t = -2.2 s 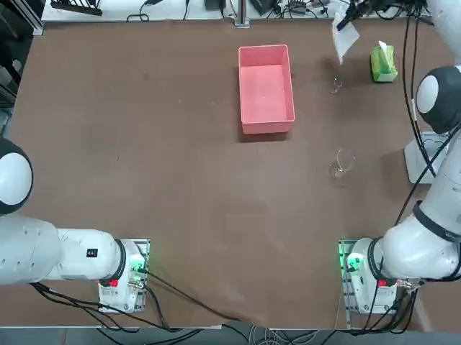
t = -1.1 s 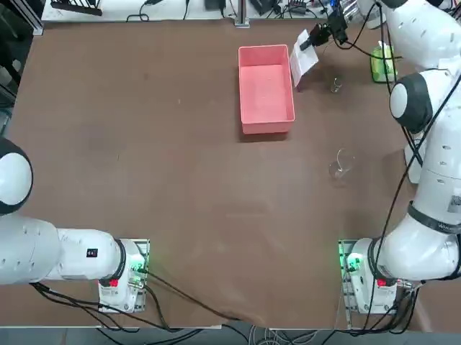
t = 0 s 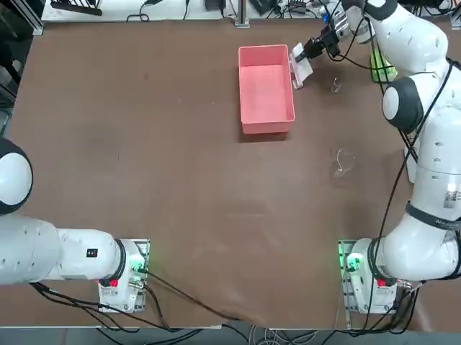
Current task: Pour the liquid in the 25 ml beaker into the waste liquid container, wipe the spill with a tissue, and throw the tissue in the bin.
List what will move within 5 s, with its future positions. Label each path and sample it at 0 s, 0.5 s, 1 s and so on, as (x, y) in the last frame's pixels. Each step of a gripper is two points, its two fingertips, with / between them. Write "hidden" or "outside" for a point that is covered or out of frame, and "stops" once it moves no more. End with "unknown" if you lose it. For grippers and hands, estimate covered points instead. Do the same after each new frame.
white tissue: (300, 66) (297, 68) (295, 71) (295, 75) stops
right gripper: (295, 58)/(297, 61) (290, 61)/(292, 63) (289, 63)/(291, 65) (289, 67)/(292, 69) stops

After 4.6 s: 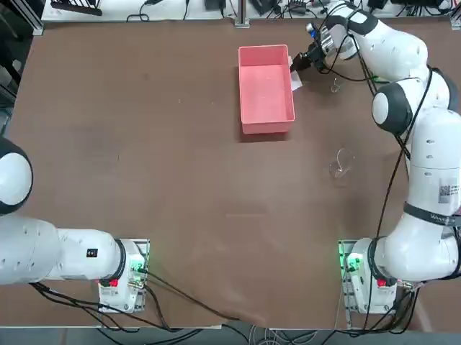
white tissue: (295, 77) (295, 75) (296, 74) (298, 71) (304, 65) (318, 59) (339, 58) (365, 65) (391, 77) (412, 100) (433, 122)
right gripper: (290, 68)/(292, 71) (290, 66)/(292, 69) (290, 65)/(292, 67) (293, 62)/(295, 64) (305, 55)/(307, 58) (320, 48)/(322, 50) (339, 45)/(342, 48) (363, 52)/(366, 55) (389, 66)/(392, 69) (413, 87)/(417, 90) (437, 108)/(441, 111)

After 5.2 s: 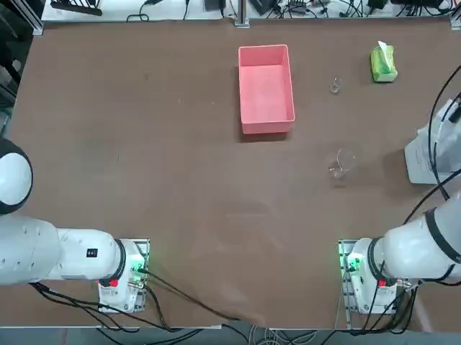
white tissue: (444, 134) (453, 147) (454, 151) stops
right gripper: (449, 119)/(453, 121) (456, 129)/(460, 132) outside outside outside outside (446, 91)/(457, 98) (433, 66)/(446, 72) (421, 47)/(438, 51) (420, 34)/(442, 35) (410, 20)/(436, 19)

